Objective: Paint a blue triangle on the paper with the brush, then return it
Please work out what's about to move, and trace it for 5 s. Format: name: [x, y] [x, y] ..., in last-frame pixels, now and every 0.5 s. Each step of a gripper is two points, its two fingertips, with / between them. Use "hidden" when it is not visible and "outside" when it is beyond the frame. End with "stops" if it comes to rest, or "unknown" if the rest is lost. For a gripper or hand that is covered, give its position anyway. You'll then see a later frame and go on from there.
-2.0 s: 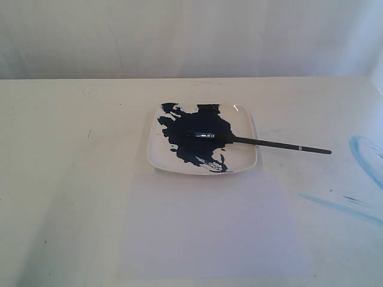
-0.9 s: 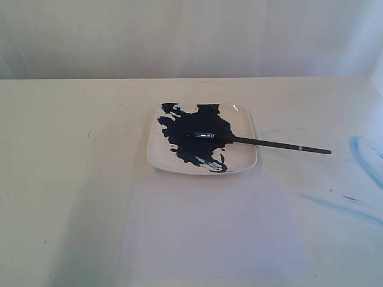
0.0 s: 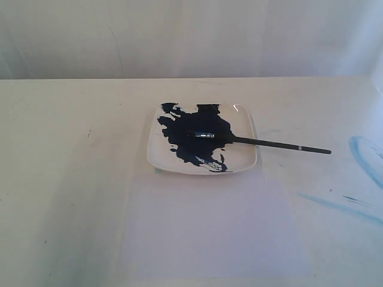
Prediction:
robot's left gripper: outside outside [66, 103]/[68, 103] [99, 150]/[100, 150] [135, 199]/[136, 199] [142, 181]/[143, 181] [147, 191]/[148, 191] [148, 188]/[150, 187] [144, 176]/[146, 176] [146, 181]/[147, 181] [146, 181]/[147, 181]

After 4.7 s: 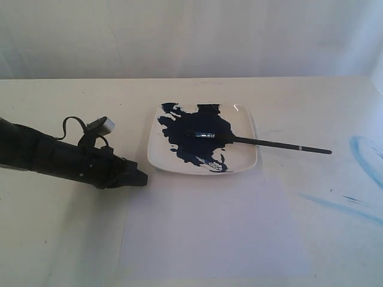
robot's right gripper: outside outside outside outside outside outside outside outside [366, 137]/[366, 137] [348, 145]/[348, 145] [279, 120]/[279, 120]

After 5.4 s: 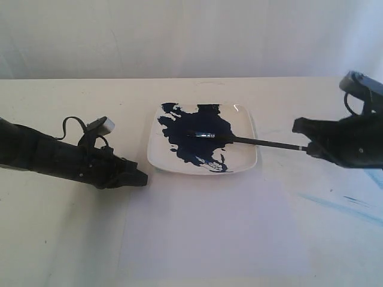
robot's right gripper: [309, 146]/[309, 146] [306, 157]/[306, 157] [304, 172]/[304, 172] [298, 188]/[298, 188] [294, 128]/[322, 103] [266, 145]/[292, 167] [279, 150]/[303, 176] [270, 150]/[296, 174] [268, 144]/[292, 166] [268, 139]/[287, 164] [270, 134]/[285, 155]

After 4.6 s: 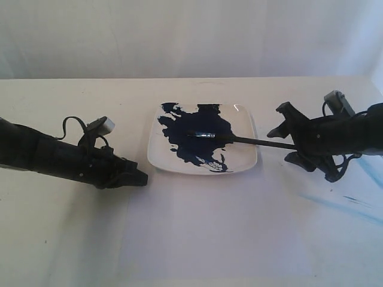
black paintbrush: [257, 142] [257, 140] [256, 135] [256, 135] [255, 133] [253, 138] [254, 145] [251, 127] [248, 109] [243, 93] [234, 84]
robot's right gripper: [268, 137]/[286, 160] [270, 134]/[284, 154] [271, 128]/[282, 145] [278, 130]/[287, 145] [275, 129]/[284, 144] [272, 131]/[277, 140] [274, 133]/[276, 138] [275, 109]/[278, 114] [266, 83]/[270, 87] [234, 62]/[238, 64] [214, 54]/[218, 53]

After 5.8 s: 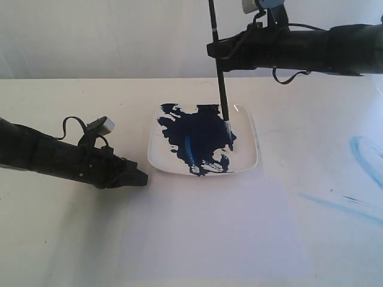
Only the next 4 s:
black paintbrush: [220, 71] [223, 73] [206, 72] [184, 76] [147, 104] [134, 137] [132, 154] [133, 160] [138, 159]
robot's right gripper: [205, 51]/[209, 49] [206, 53]/[210, 51] [182, 37]/[187, 34] [157, 45]/[163, 42] [114, 79]/[120, 75] [103, 116]/[109, 112] [99, 136]/[105, 132] [101, 136]/[107, 132] [107, 134]/[113, 130]

